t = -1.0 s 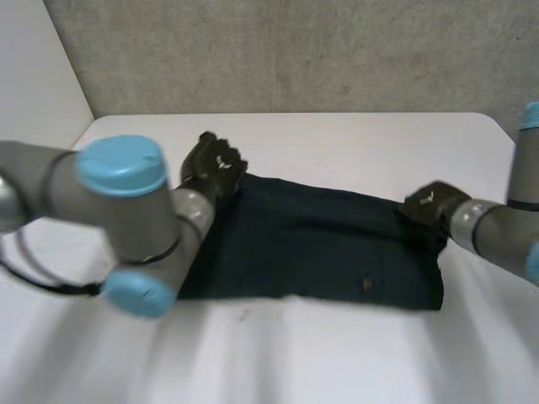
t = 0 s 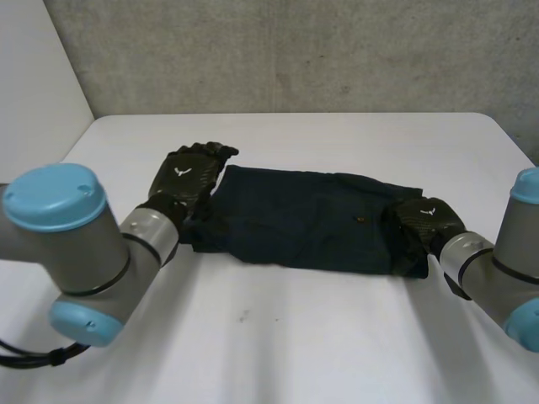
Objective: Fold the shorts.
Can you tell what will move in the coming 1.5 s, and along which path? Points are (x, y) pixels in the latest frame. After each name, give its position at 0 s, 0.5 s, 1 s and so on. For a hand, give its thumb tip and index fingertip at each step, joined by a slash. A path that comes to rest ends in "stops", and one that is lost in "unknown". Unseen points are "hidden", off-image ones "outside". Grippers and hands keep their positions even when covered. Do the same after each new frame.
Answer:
dark navy shorts: (307, 221) (333, 226) (332, 230) (306, 235)
left black robot hand: (221, 227)/(237, 151) (213, 240)/(226, 157) (214, 223)/(228, 136) (256, 186)/(279, 104)
right black robot hand: (398, 237)/(387, 217) (412, 228)/(405, 209) (321, 206)/(310, 176) (355, 207)/(319, 138)

